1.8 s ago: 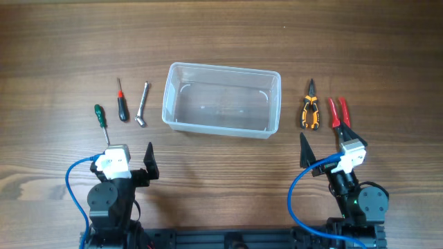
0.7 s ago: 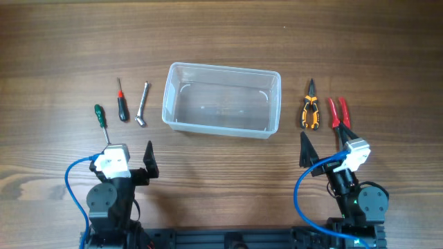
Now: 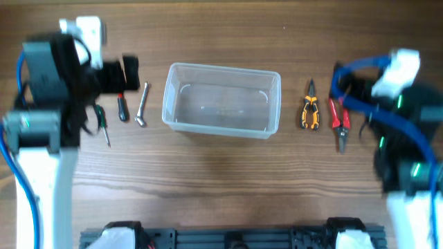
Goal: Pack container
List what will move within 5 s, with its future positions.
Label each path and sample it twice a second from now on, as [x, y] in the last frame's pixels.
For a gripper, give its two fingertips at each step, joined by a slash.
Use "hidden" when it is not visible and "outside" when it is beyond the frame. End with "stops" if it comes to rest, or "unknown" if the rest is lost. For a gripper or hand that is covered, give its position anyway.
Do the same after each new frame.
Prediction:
orange and black pliers: [311, 108] [311, 108] [311, 108] [311, 108] [311, 108] [311, 108] [310, 108] [311, 107] [316, 37] [271, 80] [234, 112]
robot's left gripper: [91, 59]/[135, 60] [99, 58]/[142, 61] [123, 81]/[156, 82] [121, 86]/[154, 86] [96, 91]/[129, 84] stops
robot's right gripper: [337, 64]/[378, 70] [313, 78]/[347, 78] [319, 83]/[344, 83] [312, 113]/[331, 112] [311, 117]/[327, 117] [310, 110]/[325, 110] [310, 115]/[322, 114] [316, 114]/[319, 114] [317, 39]/[320, 37] [244, 91]/[245, 88] [237, 109]/[238, 107]

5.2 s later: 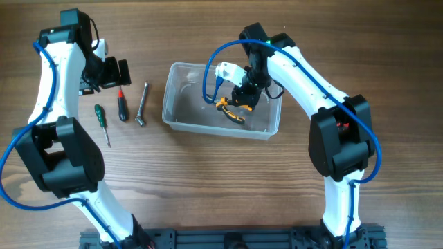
red-handled snips: [340, 122] [340, 122] [340, 122] [340, 122] [340, 122] [340, 122] [340, 122] [337, 127] [318, 79] [285, 67] [248, 98]
robot's right gripper: [234, 105]/[236, 102] [228, 102]/[232, 96] [304, 72]/[311, 71] [325, 96]/[335, 96] [326, 116]/[337, 116] [327, 121]/[337, 121] [328, 120]/[337, 120] [328, 124]/[330, 124] [332, 67]/[334, 67] [223, 78]/[224, 75] [220, 118]/[221, 116]

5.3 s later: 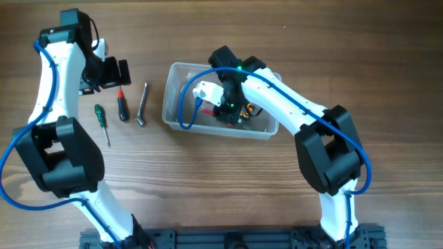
silver socket wrench: [142, 105] [142, 105] [142, 105] [142, 105] [142, 105] [142, 105] [142, 105] [142, 105] [142, 105] [167, 98] [192, 90]
robot's left gripper: [95, 91]/[129, 84] [95, 91]/[129, 84] [95, 91]/[129, 84] [96, 91]/[129, 84] [104, 79]/[135, 70] [125, 77]/[150, 76] [145, 88]/[159, 91] [139, 92]/[150, 93] [143, 99]/[149, 99] [143, 98]/[143, 98] [152, 42]/[152, 43]
robot's right gripper: [220, 120]/[221, 118] [215, 118]/[219, 109] [326, 39]/[348, 39] [401, 47]/[438, 64] stops

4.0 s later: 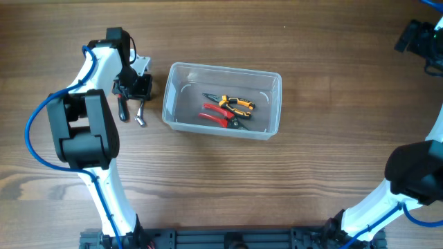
silver socket wrench: [142, 105] [167, 98] [192, 90] [214, 89] [220, 108] [222, 122] [221, 124] [220, 127] stops
robot's left gripper: [143, 99]/[149, 99] [143, 98]/[143, 98] [152, 42]/[152, 43] [236, 87]/[236, 88] [234, 104]/[234, 105] [232, 108]/[233, 118] [206, 60]/[214, 72] [114, 78]/[125, 77] [118, 104]/[131, 101] [118, 113]/[134, 109] [123, 112]/[131, 110]

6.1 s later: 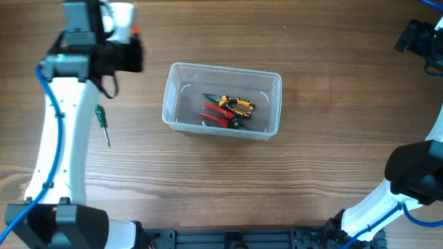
red and black screwdriver: [136, 38] [200, 84] [223, 114] [226, 124] [228, 129] stops
green screwdriver: [102, 122] [102, 122] [102, 122] [102, 122] [102, 122] [102, 122] [102, 122] [102, 122] [101, 120] [95, 106] [89, 92]
robot's left gripper: [141, 50]/[145, 50] [216, 93]/[217, 96] [215, 112]/[217, 119] [213, 68]/[225, 98] [103, 66]/[122, 65] [95, 97]/[106, 94] [95, 109]/[103, 106] [89, 117]/[101, 112] [96, 118]/[106, 114] [100, 117]/[105, 115] [90, 96]/[95, 95]

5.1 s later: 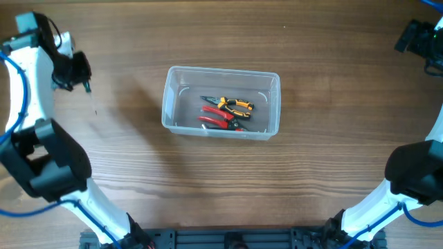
green screwdriver: [88, 89] [195, 71] [219, 95] [218, 113] stops
robot's left gripper: [85, 83]/[91, 81] [200, 60]/[201, 61] [227, 87]/[230, 91] [224, 104]/[228, 112] [195, 36]/[211, 49] [98, 28]/[139, 28] [98, 28]/[139, 28] [66, 17]/[117, 17] [6, 117]/[80, 119] [82, 128]/[133, 134] [112, 130]/[152, 136]

